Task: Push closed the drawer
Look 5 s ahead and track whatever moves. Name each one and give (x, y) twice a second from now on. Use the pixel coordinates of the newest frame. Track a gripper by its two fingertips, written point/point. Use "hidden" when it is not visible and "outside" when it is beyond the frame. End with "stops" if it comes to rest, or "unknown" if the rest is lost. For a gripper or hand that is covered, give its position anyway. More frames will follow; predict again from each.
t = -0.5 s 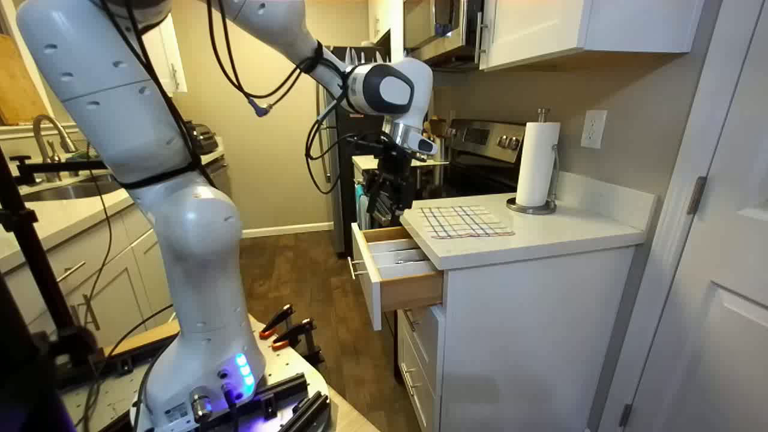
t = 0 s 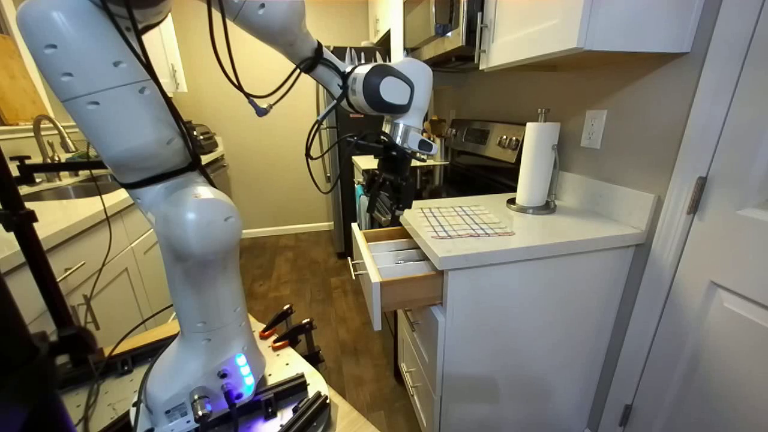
gripper: (393, 225)/(372, 215) (393, 225)/(372, 215) (392, 225)/(370, 215) (365, 229)/(340, 227) (349, 225)/(321, 234) (349, 225)/(321, 236) (349, 225)/(321, 236) (348, 226)/(321, 236) (345, 227)/(322, 240) (360, 221)/(339, 236) (366, 229)/(346, 243)

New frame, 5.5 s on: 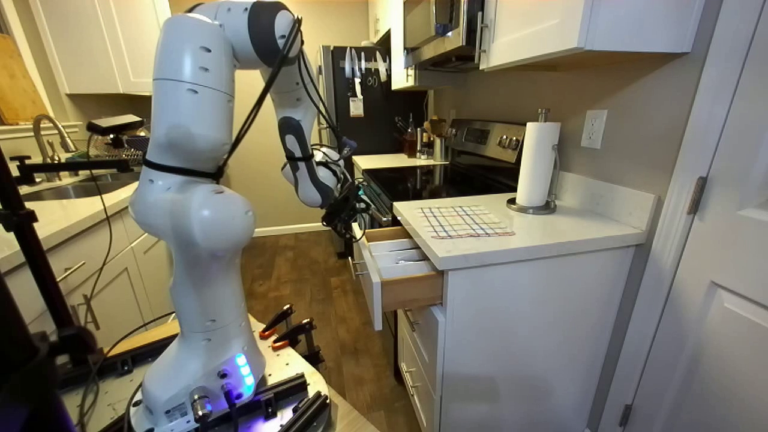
white wooden cutlery drawer: (396, 269) (400, 268) (403, 268) (404, 268) (404, 268) (404, 268) (404, 268) (406, 268) (410, 268) (416, 268) (420, 268)
gripper: (373, 219)/(356, 237) (383, 215)/(368, 234) (426, 208)/(409, 228) (416, 215)/(394, 229) (377, 227)/(355, 240) (368, 226)/(348, 242) (375, 222)/(359, 242) (389, 216)/(377, 237) (398, 223)/(385, 244) (409, 222)/(396, 244) (410, 222)/(398, 244)

